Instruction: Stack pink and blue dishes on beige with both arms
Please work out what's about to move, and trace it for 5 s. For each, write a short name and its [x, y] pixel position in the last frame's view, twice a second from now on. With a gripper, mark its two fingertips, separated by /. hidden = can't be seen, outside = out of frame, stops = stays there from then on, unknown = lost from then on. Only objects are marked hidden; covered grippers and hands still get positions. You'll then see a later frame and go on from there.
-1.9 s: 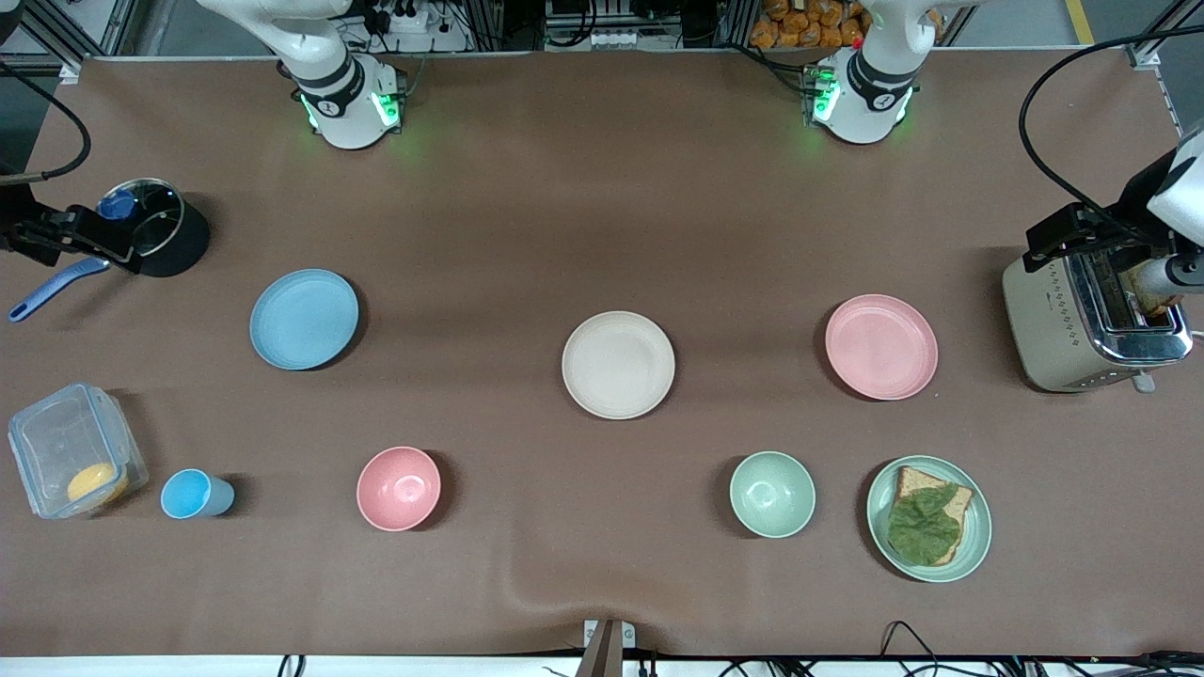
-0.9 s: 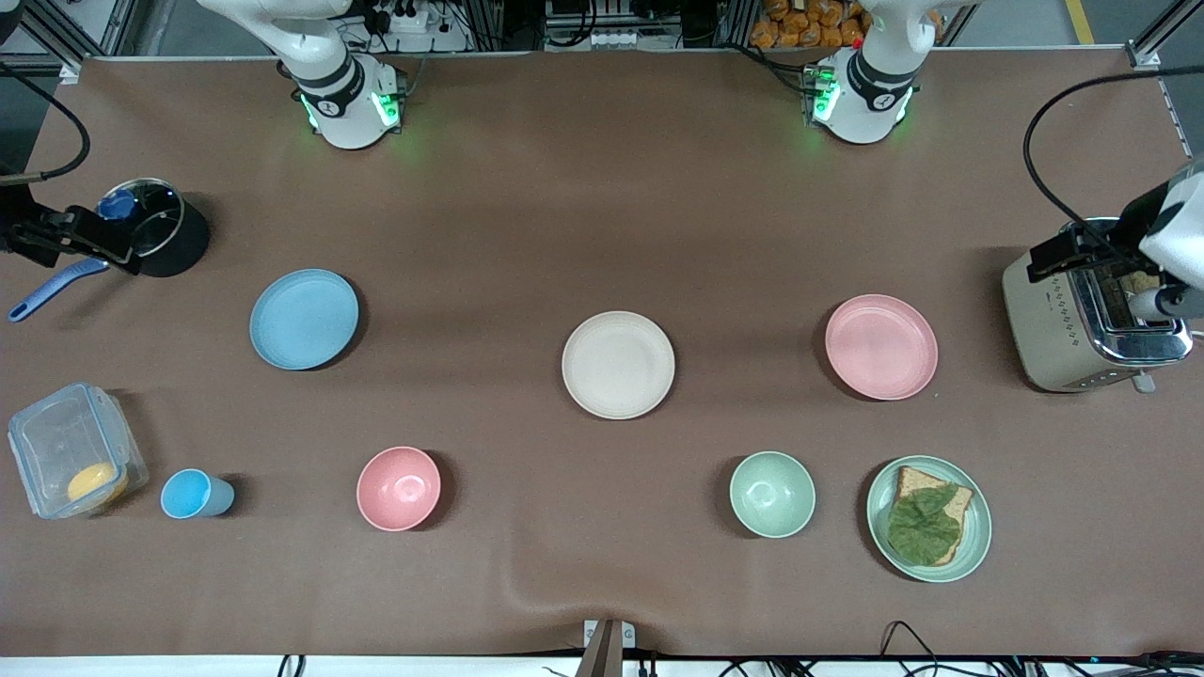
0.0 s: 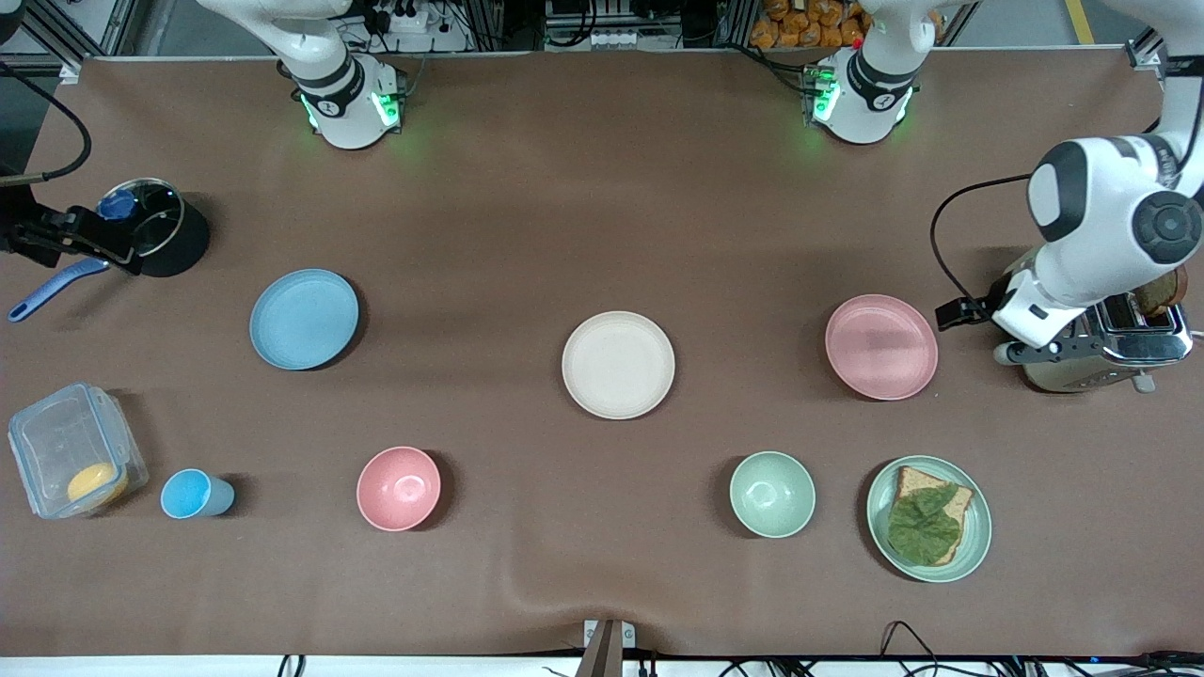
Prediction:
pink plate: [880, 346] [880, 346] [880, 346] [882, 347] [869, 362] [824, 366] [720, 354] [669, 356] [630, 362] [621, 364] [619, 363]
robot's left gripper: [941, 327]/[996, 322] [921, 337]/[969, 331] [922, 339]/[959, 333] [928, 341]/[937, 339] [923, 356]/[925, 355] [887, 355]/[890, 354] [771, 337]/[774, 337] [702, 342]/[705, 342] [675, 350]/[678, 349] stops
robot's right gripper: [61, 261]/[137, 267] [62, 261]/[138, 267] [62, 261]/[138, 267] [62, 261]/[138, 267] [62, 261]/[138, 267] [67, 264]/[142, 270] [112, 297]/[175, 304] [149, 326]/[202, 325] [197, 331]/[243, 325] [223, 336]/[266, 329] [245, 334]/[267, 330]

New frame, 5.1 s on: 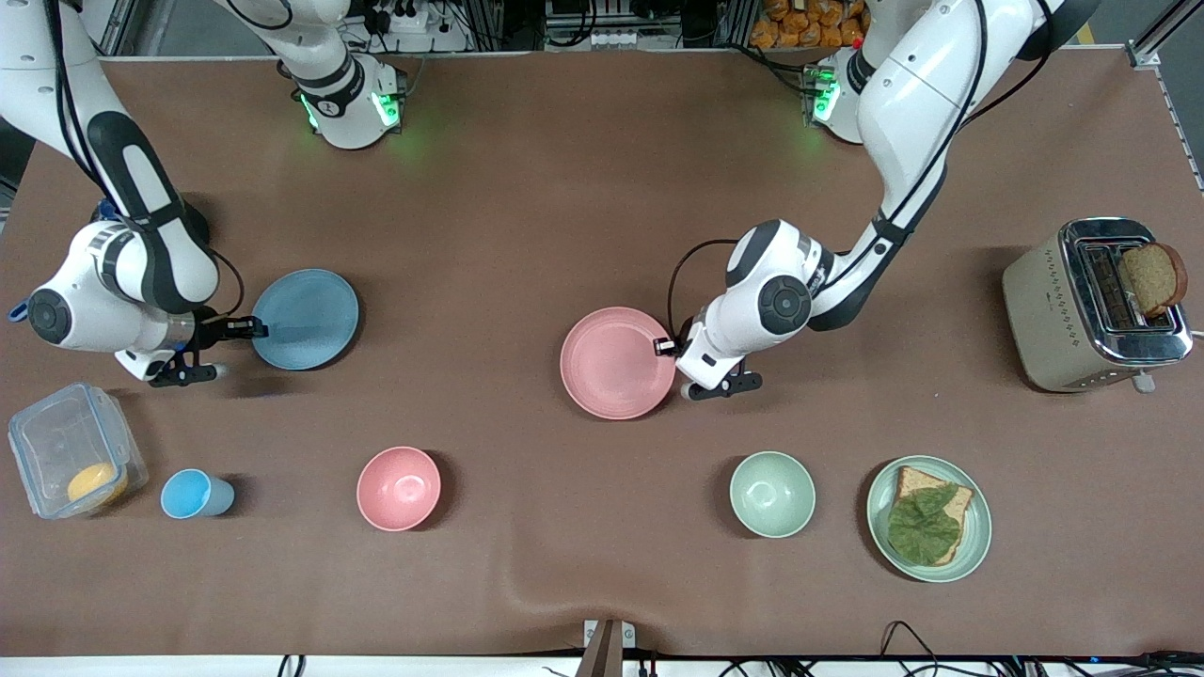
blue plate: [305, 318] [306, 325] [337, 337] [429, 338] [532, 328] [579, 342] [608, 351] [616, 359] stops
robot's left gripper: [667, 351]/[669, 350] [659, 355]/[677, 352] [704, 379]/[757, 372] [860, 364]/[926, 356] [936, 294]/[1015, 283] [976, 263]/[1061, 257] [1003, 247]/[1092, 245] [991, 235]/[1074, 235] [989, 234]/[1070, 234] [1001, 233]/[1080, 230] [1003, 229]/[1082, 226]
robot's right gripper: [251, 333]/[266, 331] [255, 330]/[256, 329] [273, 332]/[274, 332] [383, 337]/[384, 337] [475, 320]/[476, 320] [526, 335]/[527, 335] [556, 340]/[558, 341] [562, 349]/[564, 349] [555, 351]/[578, 352] [510, 357]/[556, 362] [364, 361]/[413, 368]

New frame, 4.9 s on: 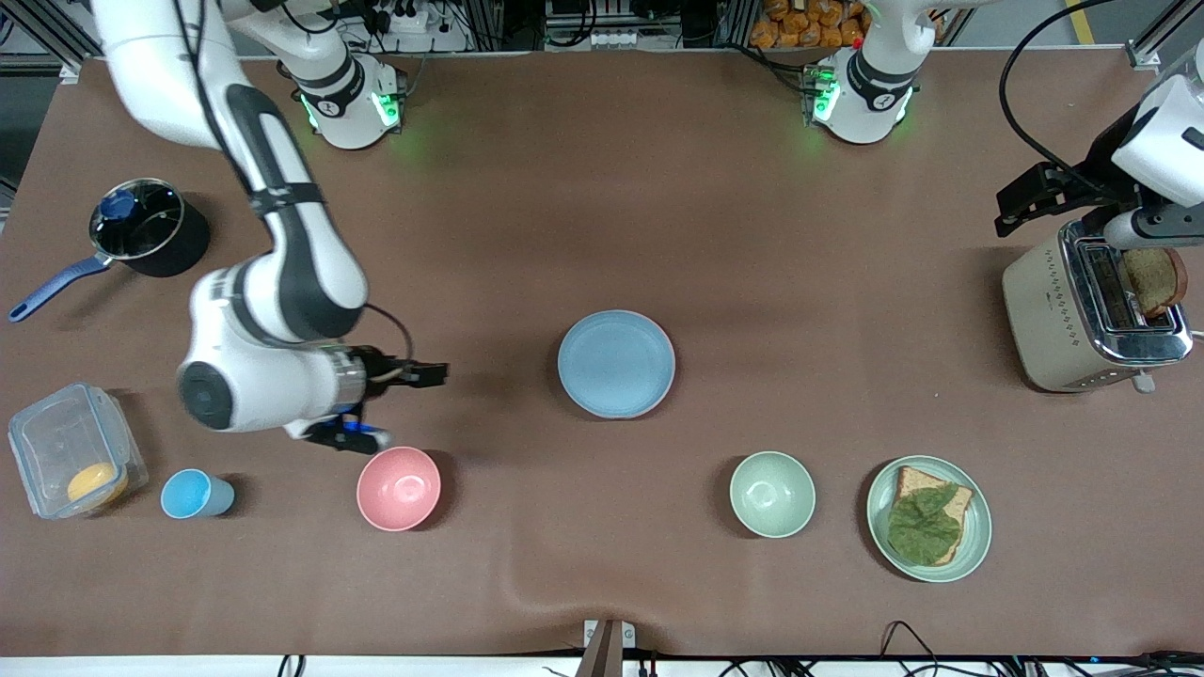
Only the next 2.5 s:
robot's left gripper: [1001, 231]/[1081, 228] [1007, 229]/[1086, 225] [1013, 229]/[1093, 225] [1017, 229]/[1097, 224] stops
robot's right gripper: [403, 360]/[451, 367] [274, 358]/[326, 364] [175, 333]/[235, 340] [61, 256]/[135, 267] [44, 228]/[120, 240] [45, 237]/[120, 248]

